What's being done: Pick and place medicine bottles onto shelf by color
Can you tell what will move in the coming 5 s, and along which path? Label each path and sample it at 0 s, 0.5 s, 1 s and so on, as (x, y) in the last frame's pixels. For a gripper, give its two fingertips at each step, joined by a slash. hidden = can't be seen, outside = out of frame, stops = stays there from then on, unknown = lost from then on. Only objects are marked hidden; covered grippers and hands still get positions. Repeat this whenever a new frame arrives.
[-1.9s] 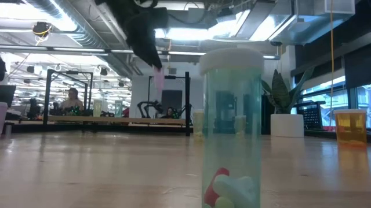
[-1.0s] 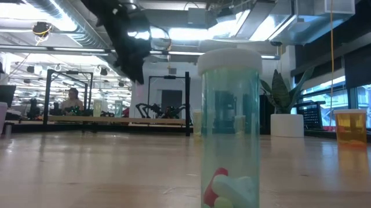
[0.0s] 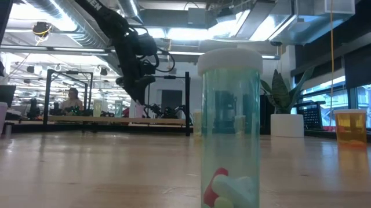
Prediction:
robot's left gripper: (140, 103)/(143, 104) (139, 103)/(142, 104) (138, 103)/(142, 104) (138, 103)/(142, 104) (141, 99)/(145, 100) (142, 81)/(146, 81) (149, 39)/(152, 36) (153, 12)/(155, 4) outside outside outside
robot's right gripper: outside outside outside outside outside outside outside outside outside outside/(352, 13) outside/(353, 25)

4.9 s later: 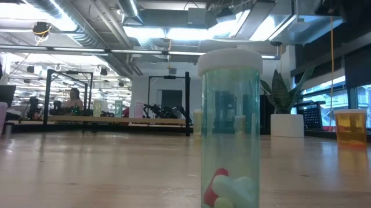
robot's right gripper: outside/(354, 23) outside/(343, 30) outside/(336, 56) (357, 94)/(332, 98) (361, 95)/(334, 102) (369, 98)/(341, 105) outside/(345, 106) (363, 101)/(336, 105) (363, 101)/(335, 105) (364, 111)/(335, 112) (367, 123)/(337, 121)

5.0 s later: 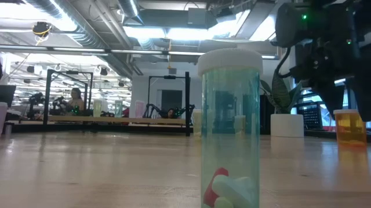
orange medicine bottle: (351, 127) (351, 127) (348, 123) (312, 76) (268, 49) (225, 42) (218, 75) (213, 86) (201, 76) (188, 69) (184, 97)
robot's right gripper: (367, 123)/(337, 121) (358, 126)/(339, 124) (359, 124)/(342, 123) (317, 74)/(308, 80) (268, 41)/(263, 49) (226, 36)/(223, 46) (216, 67)/(212, 73) (212, 96)/(208, 98) (190, 47)/(190, 55) (180, 60)/(185, 65) (179, 93)/(184, 96)

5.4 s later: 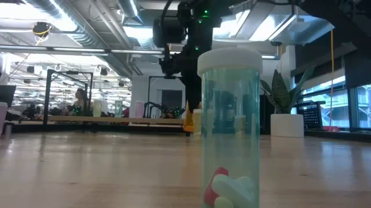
robot's left gripper: outside outside outside outside outside outside (152, 40)/(153, 33) (148, 73)/(148, 68) (144, 87)/(144, 85) (170, 84)/(168, 82) (193, 92)/(194, 91)
robot's right gripper: (192, 113)/(195, 113) (194, 114)/(194, 115) (190, 113)/(191, 115) (187, 111)/(189, 113) (187, 92)/(188, 96) (199, 44)/(199, 53) outside/(220, 1) outside outside stops

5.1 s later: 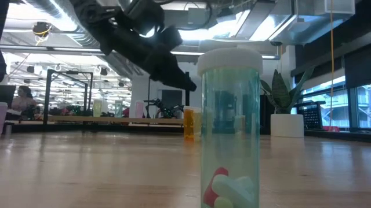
robot's left gripper: (195, 89)/(196, 88) (185, 84)/(183, 82) (186, 76)/(184, 72) (186, 80)/(185, 76) (188, 81)/(186, 75) (193, 88)/(190, 80) (196, 97)/(192, 90) (195, 106)/(192, 101) (196, 109)/(192, 106) (196, 118)/(191, 117) (199, 117)/(195, 117)

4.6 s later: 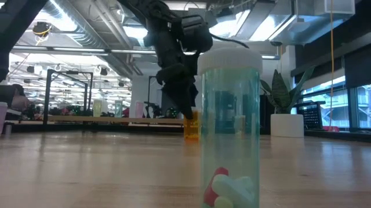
orange medicine bottle: (192, 122) (192, 122) (192, 122) (192, 122) (192, 122) (192, 122) (192, 122) (187, 122) stops

